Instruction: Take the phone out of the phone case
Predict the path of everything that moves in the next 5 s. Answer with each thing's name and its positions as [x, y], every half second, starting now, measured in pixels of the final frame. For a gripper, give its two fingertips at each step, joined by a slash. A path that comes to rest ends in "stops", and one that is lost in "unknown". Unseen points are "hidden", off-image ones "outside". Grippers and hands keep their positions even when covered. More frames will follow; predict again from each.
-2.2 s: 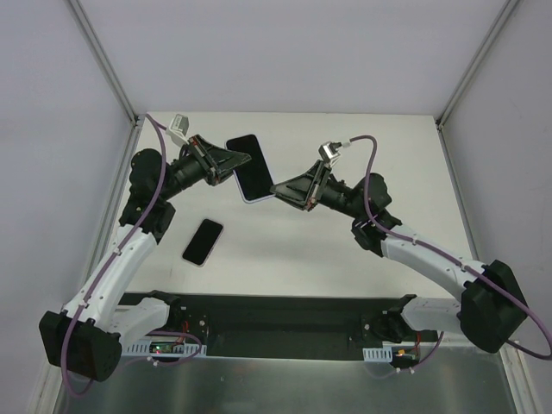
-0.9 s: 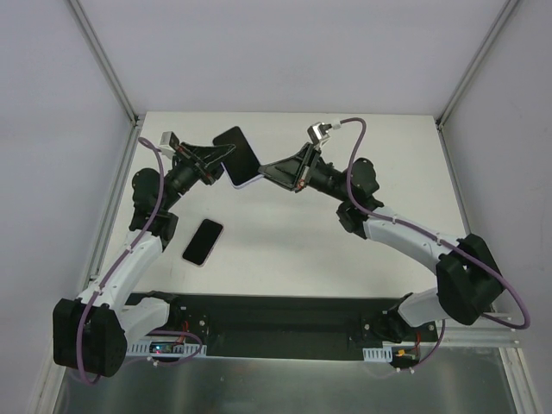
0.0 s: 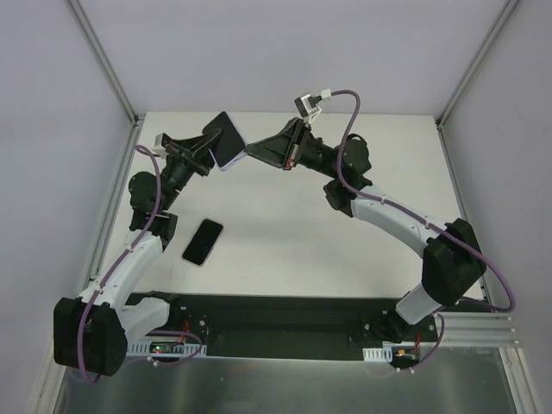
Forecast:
black smartphone: [225, 140] [223, 138] [224, 139] [227, 141] [233, 152] [237, 155] [238, 157] [238, 158] [237, 158] [235, 158] [232, 157]
lavender phone case: [226, 141] [224, 140] [225, 140] [228, 142] [234, 153] [238, 156] [238, 159] [238, 159] [237, 159] [235, 159] [232, 158]
robot's left gripper: [226, 135]/[224, 133] [224, 132]/[222, 130] [224, 131]/[222, 130] [225, 133]/[223, 131] [231, 146]/[230, 144] [235, 144]/[235, 142] [237, 146]/[236, 145] [236, 146]/[236, 145] [236, 146]/[235, 145] stops
robot's right gripper: [244, 148]/[244, 148] [243, 148]/[243, 148] [245, 150]/[245, 150] [245, 160]/[245, 160] [266, 177]/[263, 179] [268, 186]/[267, 186] [255, 186]/[255, 186] [255, 185]/[255, 185] [256, 180]/[256, 181] [254, 179]/[254, 179] [250, 178]/[250, 179]

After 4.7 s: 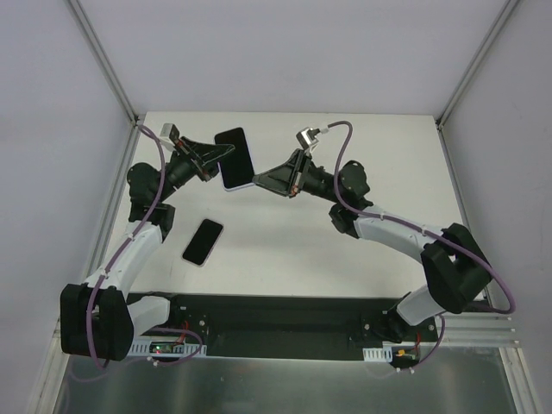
black smartphone: [235, 159] [230, 155] [222, 153] [218, 153] [216, 153] [217, 153] [219, 158] [221, 162] [229, 163] [242, 162] [253, 162]
lavender phone case: [235, 160] [230, 156] [223, 154] [219, 154] [217, 154] [217, 155] [219, 159] [222, 164] [229, 165] [242, 163] [253, 163]
robot's left gripper: [234, 148]/[234, 147] [230, 144]/[229, 142] [222, 140]/[221, 139] [221, 140]/[219, 139] [220, 138]/[218, 137] [221, 144]/[220, 143] [219, 153]/[218, 151] [220, 151]/[220, 150] [234, 153]/[234, 151] [246, 154]/[246, 153] [260, 155]/[260, 154]
robot's right gripper: [252, 180]/[252, 180] [248, 178]/[248, 178] [242, 178]/[241, 177] [233, 186]/[232, 185] [231, 179]/[231, 179] [231, 185]/[231, 185] [227, 185]/[229, 186] [224, 176]/[224, 178] [236, 176]/[238, 178] [247, 176]/[249, 178] [261, 175]/[264, 177]

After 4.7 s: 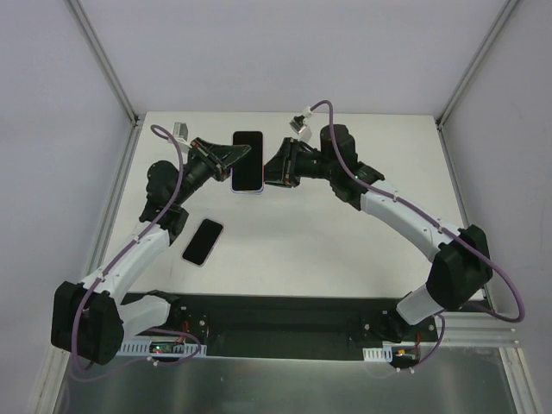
black smartphone: [248, 161] [259, 163] [267, 161] [272, 156] [277, 158] [275, 165] [272, 173] [272, 182] [265, 196] [272, 206] [289, 209]
lavender phone case: [248, 162] [259, 164] [267, 162] [272, 157] [277, 159] [275, 166] [272, 174] [272, 183] [266, 196] [274, 205] [293, 208]
robot's left gripper: [253, 153]/[253, 152] [263, 156]/[264, 155] [265, 156]/[265, 155] [268, 148]/[268, 147] [274, 152]/[274, 151] [273, 158]/[273, 157] [272, 163]/[271, 162] [272, 171]/[272, 170] [274, 183]/[275, 170] [270, 187]/[274, 171] [258, 188]/[264, 173]
robot's right gripper: [254, 175]/[256, 177] [269, 173]/[272, 175] [275, 153]/[278, 155] [270, 135]/[270, 138] [276, 145]/[277, 147] [274, 156]/[275, 158] [270, 167]/[270, 168] [271, 177]/[272, 177] [270, 191]/[271, 191] [277, 198]/[278, 198] [299, 202]/[300, 203]

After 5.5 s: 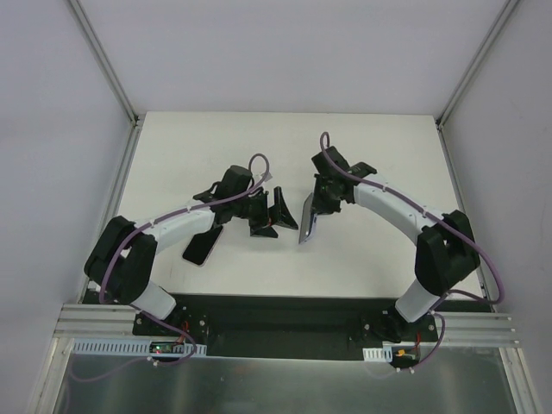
black smartphone: [306, 218] [310, 222] [313, 224] [313, 223] [312, 224] [313, 224] [314, 225] [315, 225] [315, 225] [316, 226] [321, 227]
lavender phone case: [309, 217] [312, 222] [315, 223] [315, 223] [314, 224] [315, 224] [316, 225] [317, 225] [317, 225] [318, 226] [323, 227]
robot's left gripper: [281, 235]/[299, 226] [295, 232]/[314, 227] [297, 232]/[315, 229] [299, 234]/[312, 234] [301, 234]/[311, 235] [306, 234]/[311, 234] [308, 233]/[309, 233] [308, 232]/[309, 232] [308, 231]/[308, 231] [309, 232]/[310, 232] [312, 233]/[313, 233]
robot's right gripper: [314, 212]/[315, 213] [317, 216]/[319, 216] [319, 218]/[321, 218] [318, 220]/[319, 220] [318, 221]/[319, 222] [319, 222]/[320, 223] [319, 221]/[321, 222] [321, 222]/[323, 222] [323, 222]/[324, 223] [326, 224]/[327, 224] [328, 225]/[330, 225]

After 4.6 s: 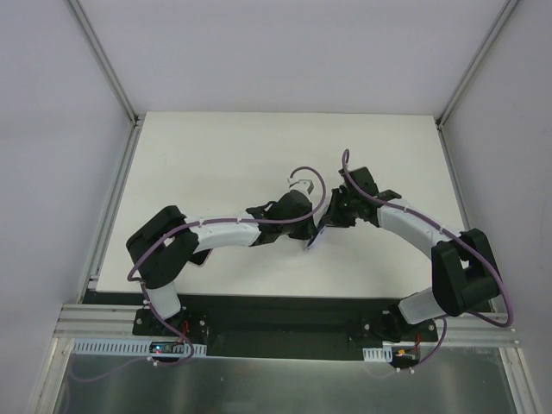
black smartphone: [317, 226] [322, 228] [328, 229] [329, 230] hidden hidden hidden hidden [304, 210] stops
lavender phone case: [318, 226] [324, 228] [329, 229] [330, 230] hidden hidden hidden hidden [305, 211] stops
robot's left gripper: [309, 232]/[310, 232] [314, 234]/[315, 234] [316, 236]/[321, 237] [313, 235]/[319, 236] [305, 233]/[310, 234] [304, 227]/[308, 229] [305, 226]/[309, 227] [305, 222]/[308, 223] [298, 218]/[301, 219] [290, 217]/[292, 218] [290, 219]/[292, 219]
robot's right gripper: [326, 224]/[327, 224] [330, 225]/[331, 225] [337, 228]/[338, 228] [336, 228]/[337, 229] [330, 224]/[331, 224] [326, 220]/[327, 220] [329, 219]/[330, 219] [329, 215]/[330, 215] [325, 210]/[326, 210] [326, 226]/[340, 229] [318, 232]/[334, 236]

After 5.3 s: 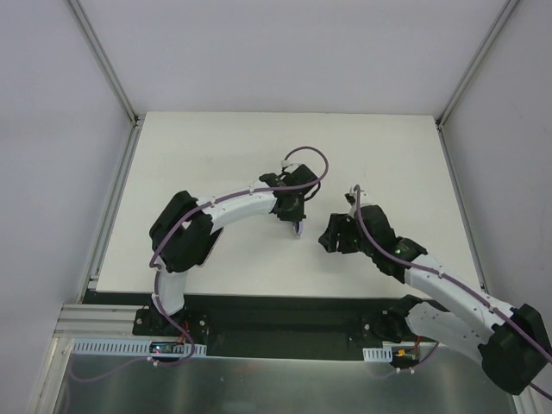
robot's right gripper: [320, 239]/[337, 237] [307, 231]/[324, 227] [302, 231]/[318, 228] [302, 232]/[316, 230] [299, 226]/[316, 224] [299, 223]/[311, 222] [303, 223]/[305, 223] [303, 223]/[305, 223] [303, 222]/[305, 222] [301, 218]/[305, 219] [301, 216]/[302, 216]

